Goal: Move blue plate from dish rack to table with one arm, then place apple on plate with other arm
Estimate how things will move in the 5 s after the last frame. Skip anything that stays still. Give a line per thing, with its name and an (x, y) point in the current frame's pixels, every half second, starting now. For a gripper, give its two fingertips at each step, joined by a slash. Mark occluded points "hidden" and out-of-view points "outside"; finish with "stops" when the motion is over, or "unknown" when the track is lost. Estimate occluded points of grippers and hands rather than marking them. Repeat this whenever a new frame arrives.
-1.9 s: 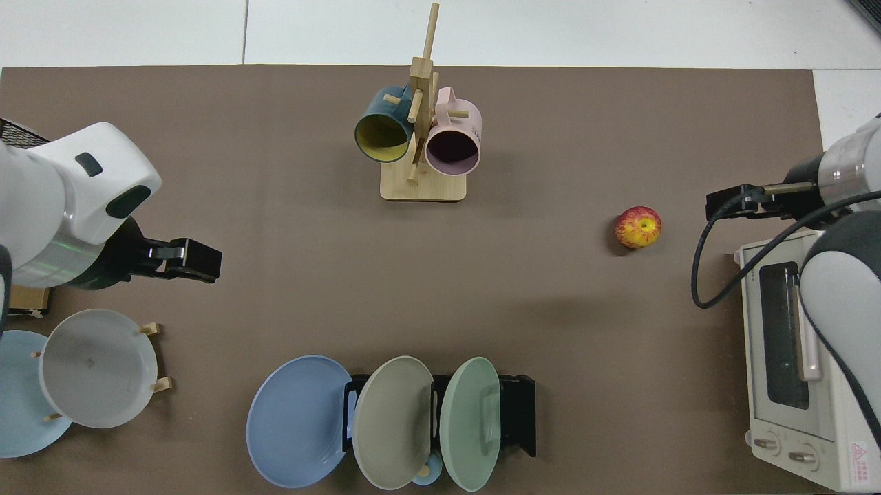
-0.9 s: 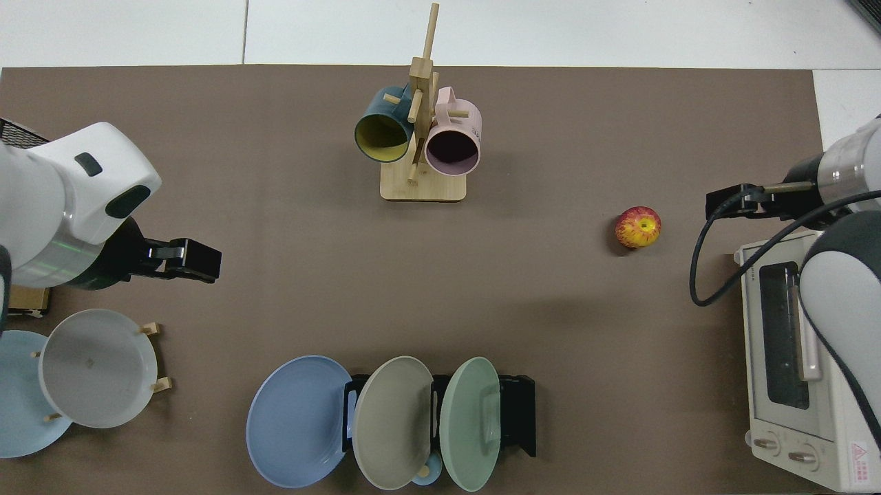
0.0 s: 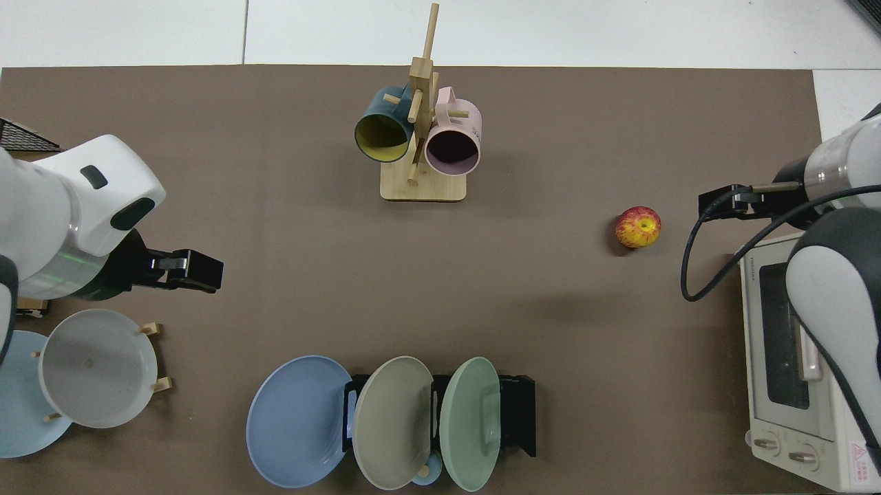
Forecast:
blue plate: (300, 421) (300, 421) (300, 421) (300, 421) (300, 421) (303, 422) (308, 421) (303, 407) (289, 365) (298, 290) (324, 253)
red-yellow apple: (637, 227) (637, 227) (637, 227) (637, 227) (637, 227) (645, 224) (672, 215) (706, 210) (740, 214) (749, 214) (738, 217)
robot's left gripper: (211, 285)/(132, 284) (217, 314)/(139, 313) (223, 339)/(146, 338) (259, 374)/(191, 372) (290, 408)/(230, 406) (295, 417)/(251, 415) (290, 419)/(275, 417) (278, 402)/(268, 401) (260, 362)/(250, 362) (264, 288)/(255, 290) (292, 252)/(285, 254)
robot's right gripper: (772, 215)/(705, 214) (739, 184)/(676, 184) (696, 177)/(641, 177) (670, 199)/(621, 200) (662, 221)/(615, 222) (658, 223)/(620, 224) (696, 204)/(653, 204) (728, 201)/(680, 201) (760, 204)/(707, 204) (770, 203)/(716, 203) (759, 205)/(706, 206)

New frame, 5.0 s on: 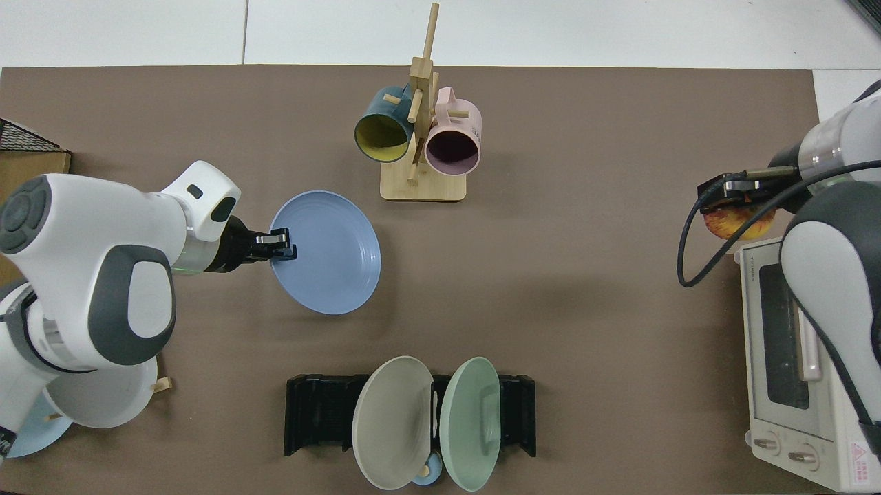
blue plate: (325, 252) (385, 272) (415, 280) (432, 285) stops
red-yellow apple: (738, 217) (735, 221) (710, 227) (673, 234) (603, 238) (512, 258) hidden hidden hidden (429, 278) (429, 278)
robot's left gripper: (294, 252)/(287, 253) (358, 268)/(350, 268) (389, 276)/(379, 277) (398, 277)/(371, 277) (310, 280)/(261, 275) (215, 277)/(142, 271) (190, 254)/(113, 247) (188, 246)/(111, 238) (182, 250)/(104, 242) stops
robot's right gripper: (759, 205)/(705, 206) (755, 209)/(702, 210) (743, 212)/(690, 215) (694, 219)/(641, 222) (622, 223)/(571, 225) (532, 249)/(484, 247) (458, 265)/(416, 260) (452, 277)/(412, 272) (454, 281)/(410, 274) (461, 264)/(408, 253) (574, 204)/(516, 199)

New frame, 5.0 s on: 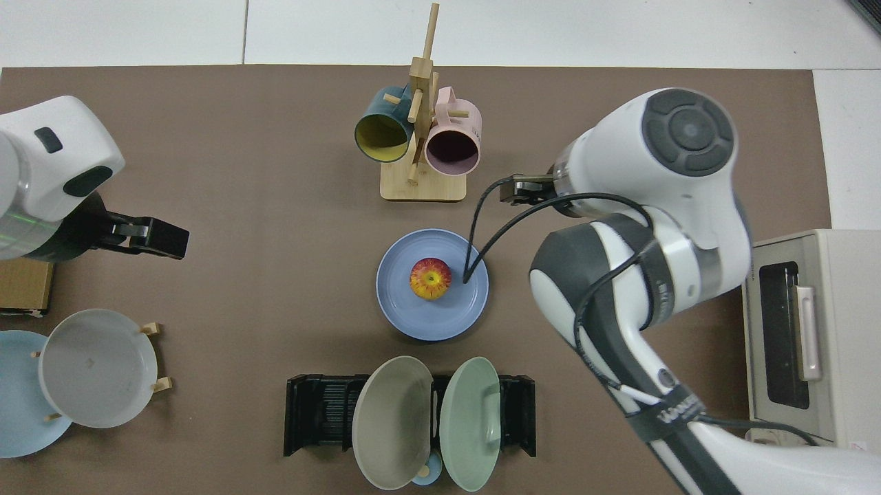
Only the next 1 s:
robot's right gripper: (580, 202)/(521, 198) (714, 174)/(655, 185) (783, 180)/(721, 195)

